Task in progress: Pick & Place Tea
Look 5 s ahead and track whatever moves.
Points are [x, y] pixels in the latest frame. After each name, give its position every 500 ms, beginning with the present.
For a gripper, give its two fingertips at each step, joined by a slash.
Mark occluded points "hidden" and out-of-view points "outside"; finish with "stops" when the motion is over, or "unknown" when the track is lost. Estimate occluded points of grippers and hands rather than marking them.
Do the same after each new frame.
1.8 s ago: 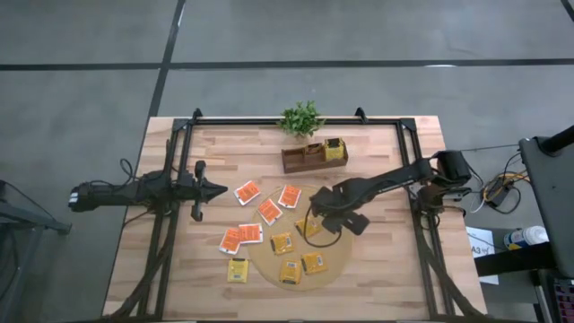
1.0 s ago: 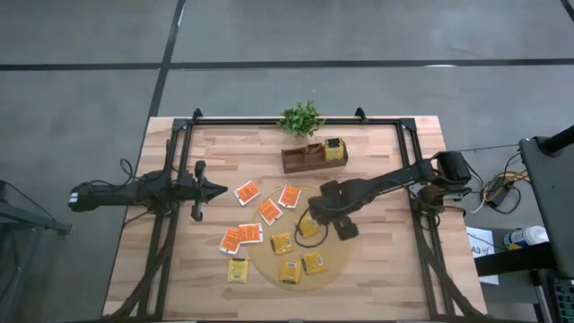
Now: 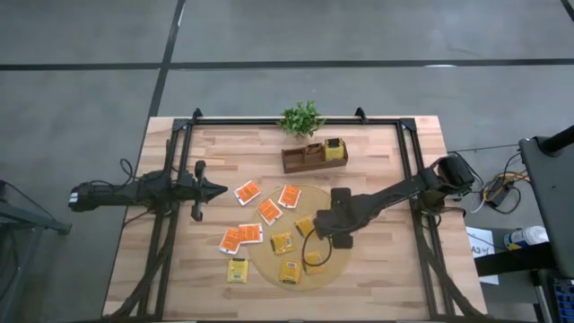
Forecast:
yellow tea packet: hidden hidden hidden hidden hidden hidden hidden hidden [312, 167] [321, 156] [327, 148]
robot's right gripper: [335, 224]/[334, 211] [332, 229]/[331, 216] [337, 222]/[337, 210] [337, 221]/[337, 209] [333, 222]/[333, 212] [334, 222]/[334, 216] [335, 218]/[335, 218] [324, 218]/[324, 218] [313, 189]/[313, 189] [321, 163]/[321, 163] [329, 150]/[329, 150]

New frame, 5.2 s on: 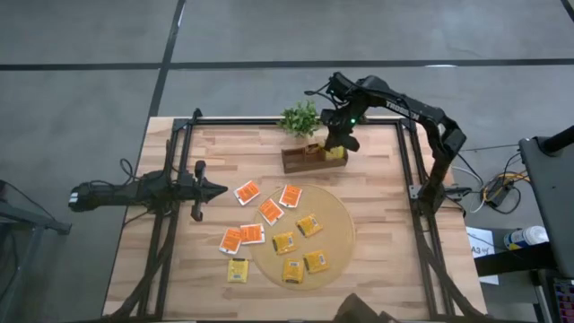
yellow tea packet: [326, 148] [320, 148] [316, 148] [316, 151] [316, 152] [315, 152] [314, 152] [313, 151] [313, 152] hidden hidden
robot's right gripper: [325, 149]/[325, 149] [312, 140]/[312, 140] [320, 154]/[320, 154] [322, 158]/[322, 158] [321, 159]/[321, 159] [317, 157]/[317, 157] [318, 157]/[318, 157] [317, 155]/[316, 155] [316, 156]/[315, 153] [317, 147]/[315, 143] [319, 162]/[319, 162]

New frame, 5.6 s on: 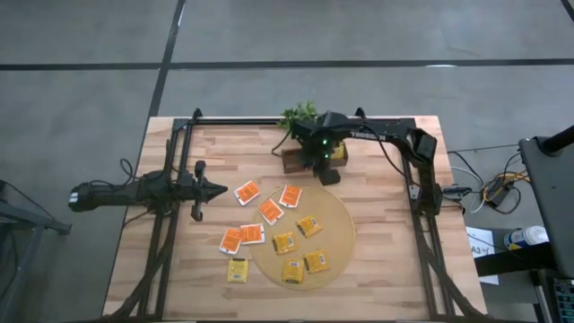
robot's right gripper: [315, 176]/[315, 176] [314, 166]/[314, 166] [315, 153]/[315, 153] [313, 153]/[313, 153] [306, 173]/[306, 173] [307, 202]/[305, 197] [311, 227]/[305, 215] [320, 233]/[311, 222] [317, 233]/[308, 223] [307, 235]/[299, 225] [311, 235]/[302, 226]

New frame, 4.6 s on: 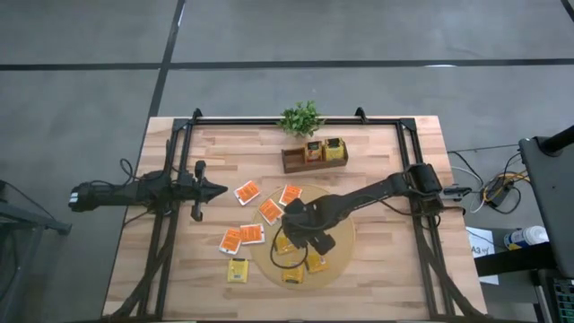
robot's right gripper: [306, 236]/[298, 225] [312, 234]/[303, 224] [312, 232]/[306, 220] [305, 239]/[307, 226] [302, 235]/[307, 225] [300, 230]/[307, 220] [302, 231]/[309, 223] stops

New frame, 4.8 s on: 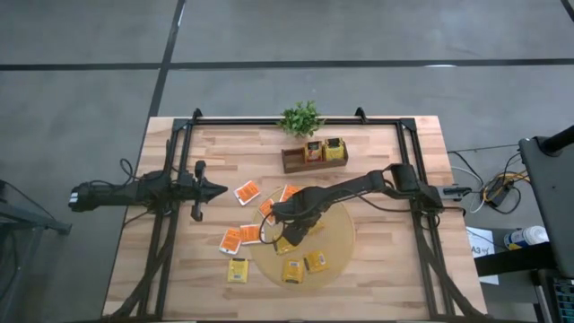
yellow tea packet: [312, 225] hidden hidden [309, 166] [314, 150] [316, 143] [317, 139] [315, 142] [314, 148] [312, 150] [311, 151]
robot's right gripper: [303, 228]/[307, 224] [305, 225]/[305, 225] [298, 215]/[298, 215] [311, 184]/[311, 184] [319, 156]/[319, 156] [328, 150]/[328, 150] [324, 145]/[324, 145] [319, 151]/[319, 151] [324, 159]/[324, 159] [320, 161]/[320, 161] [315, 157]/[315, 157]

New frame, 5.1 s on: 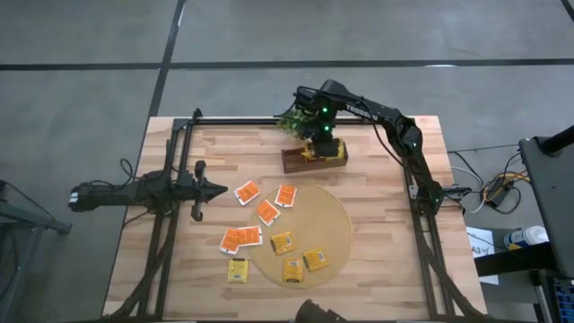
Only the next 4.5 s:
robot's right gripper: [316, 158]/[316, 158] [317, 158]/[317, 158] [320, 160]/[320, 160] [316, 154]/[316, 154] [317, 154]/[317, 153] [317, 151]/[316, 148] [312, 143]/[312, 137] [311, 137]/[311, 132] [310, 143]/[311, 138] [314, 147]/[315, 136]

